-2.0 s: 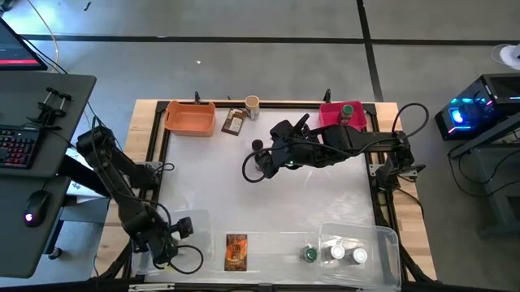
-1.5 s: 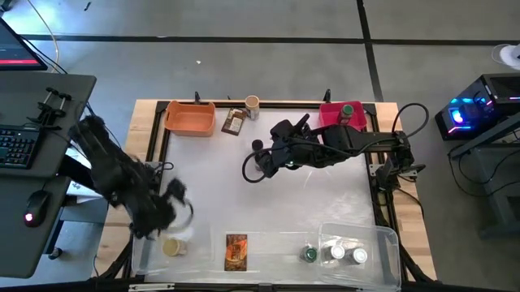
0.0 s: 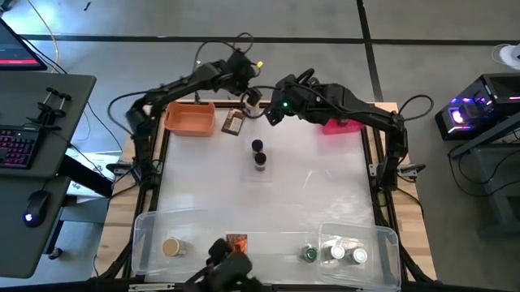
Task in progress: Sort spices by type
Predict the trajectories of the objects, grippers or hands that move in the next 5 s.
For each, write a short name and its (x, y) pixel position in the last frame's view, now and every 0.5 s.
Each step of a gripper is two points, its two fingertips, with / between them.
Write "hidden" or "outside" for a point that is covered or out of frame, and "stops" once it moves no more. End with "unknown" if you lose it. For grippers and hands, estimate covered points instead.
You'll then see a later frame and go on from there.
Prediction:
tan-lidded spice jar: (253, 107) (253, 107) (253, 107) (253, 107) (253, 107) (253, 107) (253, 107) (253, 107) (253, 107) (251, 95) (242, 120)
robot's left gripper: (246, 87)/(259, 98) (249, 85)/(263, 96) (249, 88)/(263, 97) (257, 71)/(272, 81) (254, 89)/(269, 97) (248, 88)/(262, 98) (245, 99)/(259, 108) (247, 101)/(261, 110) (248, 101)/(257, 107) (250, 91)/(258, 98) (243, 103)/(250, 112)
robot's right gripper: (273, 102)/(291, 90) (273, 102)/(290, 90) (273, 103)/(290, 91) (273, 104)/(289, 91) (272, 106)/(288, 93) (273, 106)/(289, 92) (272, 107)/(288, 93) (272, 107)/(288, 93) (272, 107)/(288, 93) (275, 104)/(291, 90) (307, 96)/(326, 84)

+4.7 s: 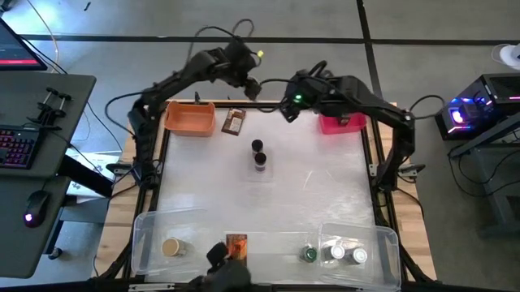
tan-lidded spice jar: (249, 88) (236, 142) (216, 206) (180, 226) (182, 233) (189, 236) stops
robot's left gripper: (248, 81)/(256, 88) (233, 131)/(240, 142) (213, 192)/(213, 209) (183, 212)/(179, 230) (188, 221)/(184, 237) (193, 224)/(189, 239) (195, 226)/(191, 244) (196, 225)/(192, 243) (195, 230)/(190, 249) (220, 183)/(216, 202) (225, 146)/(229, 164)
robot's right gripper: (288, 99)/(305, 85) (308, 98)/(327, 85) (297, 115)/(313, 100) (284, 132)/(300, 117) (281, 134)/(296, 120) (281, 134)/(296, 119) (281, 135)/(296, 119) (281, 135)/(296, 119) (280, 138)/(295, 122) (281, 135)/(296, 119) (291, 122)/(303, 104)

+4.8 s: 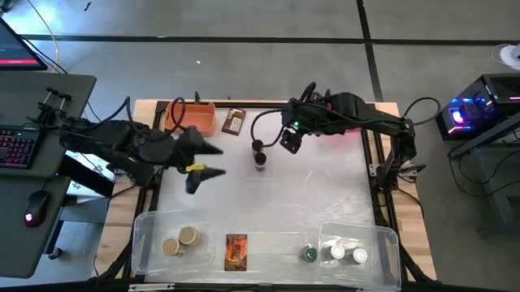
robot's left gripper: (223, 154)/(226, 172) (216, 117)/(224, 136) (235, 108)/(238, 124) (240, 121)/(246, 129) (238, 142)/(242, 156) (234, 142)/(238, 157) stops
robot's right gripper: (285, 131)/(297, 113) (300, 105)/(314, 90) (288, 144)/(297, 128) (305, 214)/(304, 194) (295, 247)/(295, 226) (303, 256)/(307, 236) (308, 259)/(314, 239) (309, 263)/(314, 243) (311, 266)/(315, 246) (314, 269)/(318, 249) (313, 261)/(315, 250)

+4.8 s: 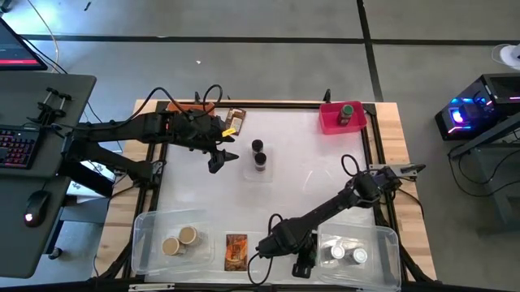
green-lidded spice jar: hidden hidden (271, 210) hidden (332, 105) (334, 116) (330, 122) stops
robot's left gripper: (234, 141)/(238, 156) (234, 141)/(238, 157) (233, 139)/(233, 157) (233, 131)/(235, 149) (232, 102)/(240, 116) (230, 97)/(238, 111) (230, 98)/(238, 113) stops
robot's right gripper: (315, 264)/(317, 252) (302, 254)/(302, 242) (281, 189)/(286, 179) (315, 122)/(324, 117) (335, 112)/(343, 108) (341, 130)/(349, 126) (335, 133)/(344, 130) (334, 136)/(342, 133) (332, 136)/(345, 132) (329, 132)/(342, 127) (317, 115)/(330, 111)

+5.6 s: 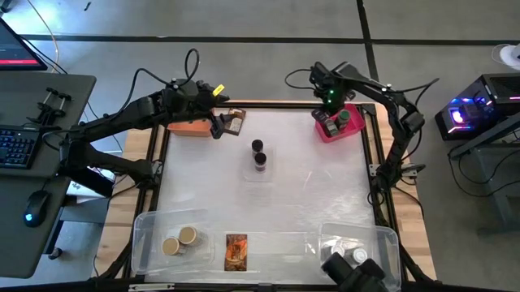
robot's right gripper: (331, 116)/(332, 116) (335, 116)/(335, 116) (339, 118)/(339, 118) (343, 116)/(343, 116) (344, 118)/(344, 118) (331, 119)/(331, 119) (328, 126)/(328, 126) (324, 115)/(332, 112) (322, 124)/(334, 122) (321, 131)/(333, 130) (326, 114)/(339, 114)

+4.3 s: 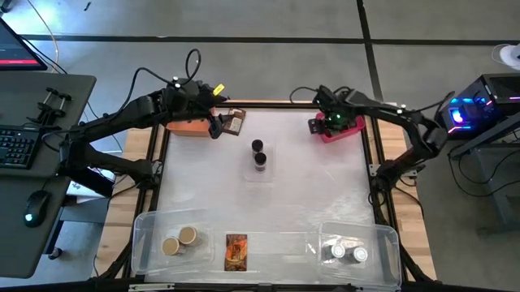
clear plastic bin: (358, 255) (359, 254) (359, 254) (359, 253) (359, 253) (359, 253) (356, 240) (352, 227) (346, 212) stops
white-lidded spice jar: (334, 251) (334, 251) (335, 251) (335, 251) (335, 251) (335, 251) (333, 241) (332, 231) (330, 220) stops
white-lidded spice jar: (355, 255) (355, 254) (356, 254) (356, 253) (356, 253) (356, 253) (353, 239) (351, 225) (345, 207) stops
robot's left gripper: (227, 100)/(234, 115) (226, 94)/(234, 109) (226, 93)/(235, 108) (224, 90)/(233, 104) (221, 85)/(229, 99) stops
robot's right gripper: (321, 132)/(333, 130) (325, 115)/(337, 115) (323, 112)/(336, 111) (339, 175)/(350, 171) (370, 236)/(370, 236) (365, 237)/(365, 237) (356, 220)/(356, 220) (345, 206)/(345, 206) (329, 196)/(329, 196) (307, 160)/(307, 160) (321, 106)/(329, 104)

